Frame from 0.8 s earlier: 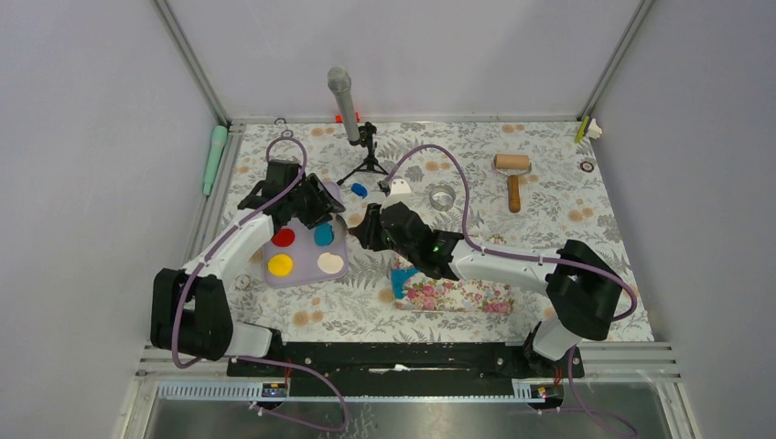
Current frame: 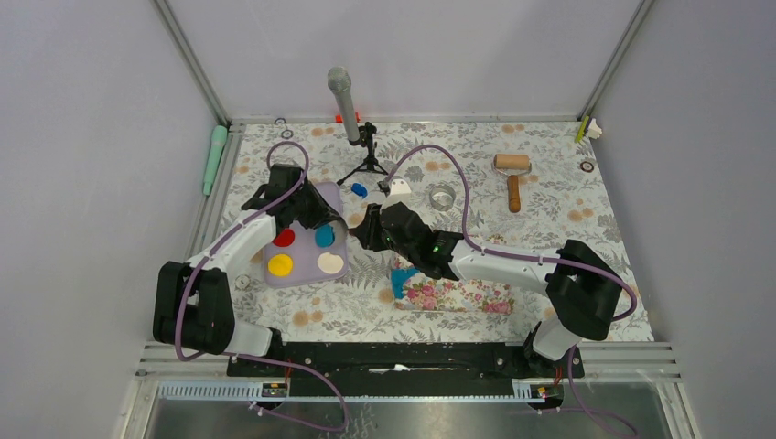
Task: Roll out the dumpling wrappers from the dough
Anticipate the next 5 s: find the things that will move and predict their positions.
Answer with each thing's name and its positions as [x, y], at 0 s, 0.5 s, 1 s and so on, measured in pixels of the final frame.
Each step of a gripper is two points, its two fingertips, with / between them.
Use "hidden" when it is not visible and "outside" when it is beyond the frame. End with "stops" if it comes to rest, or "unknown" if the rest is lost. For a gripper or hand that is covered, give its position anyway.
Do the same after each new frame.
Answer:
robot's left gripper: [335, 217]/[338, 214] [333, 224]/[335, 222] [332, 229]/[334, 228] [331, 234]/[333, 233] [329, 225]/[332, 223] [327, 221]/[330, 219] [334, 219]/[337, 217] [332, 228]/[333, 226] [327, 229]/[329, 228] [322, 232]/[324, 231] [318, 228]/[321, 227]
robot's right gripper: [356, 229]/[364, 228] [358, 229]/[365, 227] [359, 229]/[366, 227] [358, 227]/[366, 225] [351, 216]/[359, 215] stops

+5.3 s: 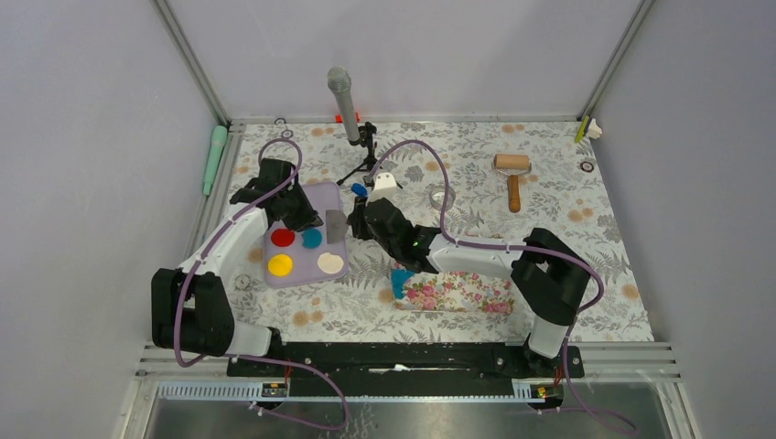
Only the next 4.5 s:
metal scraper with wooden handle: [350, 223] [352, 217] [438, 208] [515, 206] [541, 219] [559, 223] [568, 226] [563, 233] stops
robot's left gripper: [318, 223]/[320, 221] [309, 223]/[312, 221] [316, 215]/[323, 210] [333, 216]/[349, 207] [326, 215]/[346, 204] [318, 214]/[338, 201] [318, 215]/[338, 202] [317, 214]/[340, 199] [305, 199]/[331, 185] [291, 198]/[320, 183]
robot's right gripper: [351, 215]/[359, 213] [354, 210]/[362, 208] [442, 185]/[450, 186] [545, 209]/[551, 215] [561, 215]/[566, 222] [590, 220]/[593, 228] [583, 220]/[586, 231] [604, 212]/[618, 245] [576, 159]/[602, 186] [509, 186]/[541, 203]

